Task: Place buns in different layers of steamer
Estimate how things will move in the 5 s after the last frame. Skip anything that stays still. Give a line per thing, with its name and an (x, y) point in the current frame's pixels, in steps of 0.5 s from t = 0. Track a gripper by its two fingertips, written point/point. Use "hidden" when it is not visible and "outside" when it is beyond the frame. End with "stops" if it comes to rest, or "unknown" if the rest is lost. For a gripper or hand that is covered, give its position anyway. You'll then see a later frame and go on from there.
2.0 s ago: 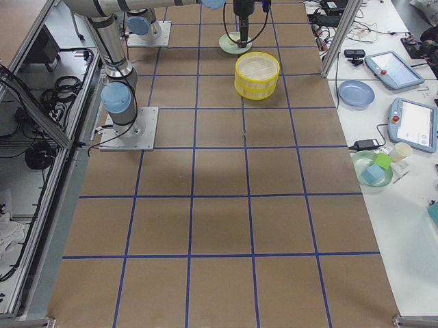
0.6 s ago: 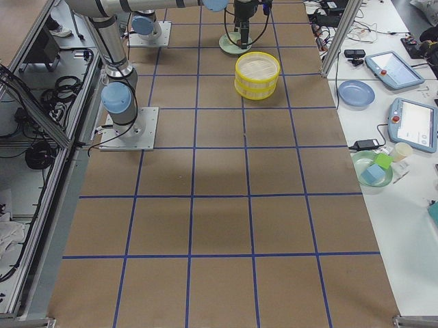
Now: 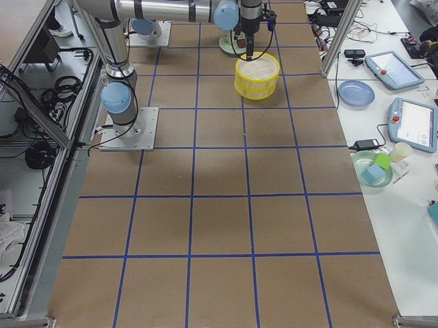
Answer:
yellow steamer layer: (257, 70) (257, 70) (257, 70) (255, 69) (254, 68) (252, 74) (251, 88) (250, 90) (249, 90) (249, 90) (249, 86)
robot's left gripper: (234, 32)/(235, 40) (232, 33)/(232, 41) (230, 34)/(231, 41) (231, 38)/(231, 40) (235, 32)/(235, 33) (242, 21)/(242, 22) (246, 26)/(246, 27) (246, 46)/(247, 46) (249, 62)/(250, 62) (250, 65)/(251, 67) (249, 61)/(253, 66)
robot's right gripper: (248, 47)/(249, 61) (258, 68)/(258, 80) (258, 79)/(258, 89) (257, 84)/(257, 85) (252, 76)/(252, 77) (253, 87)/(253, 88) (253, 102)/(253, 103) stops

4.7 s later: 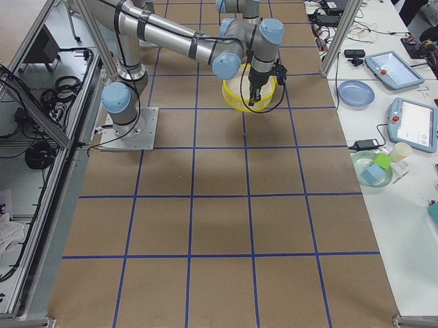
yellow steamer layer: (248, 90) (250, 84) (251, 78) (254, 73) stops
brown bun: hidden hidden hidden hidden hidden hidden hidden hidden hidden (252, 24) (254, 35)
robot's left gripper: (250, 64)/(252, 67) (249, 59)/(253, 65) (252, 42)/(255, 48) (242, 32)/(243, 39) (236, 36)/(238, 43) (240, 36)/(242, 42) (241, 39)/(244, 44) (241, 41)/(243, 45) (246, 35)/(246, 36) (253, 20)/(254, 20) (256, 27)/(256, 27)
robot's right gripper: (251, 104)/(251, 105) (251, 102)/(251, 104) (252, 91)/(252, 92) (255, 81)/(255, 82) (257, 83)/(256, 84) (256, 84)/(256, 85) (256, 82)/(255, 86) (258, 69)/(257, 80) (247, 40)/(246, 53) (238, 26)/(238, 40) (235, 30)/(235, 43)

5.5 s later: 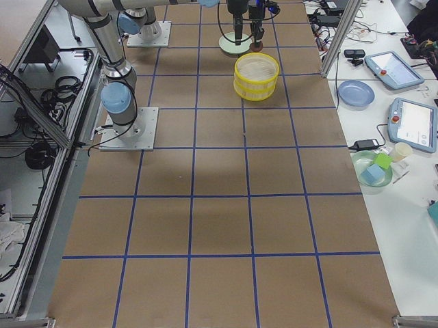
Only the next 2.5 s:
brown bun: (256, 46) (254, 59) (255, 62) stops
robot's left gripper: (257, 47)/(257, 47) (255, 52)/(258, 55) (253, 45)/(259, 51) (254, 17)/(257, 24) outside outside

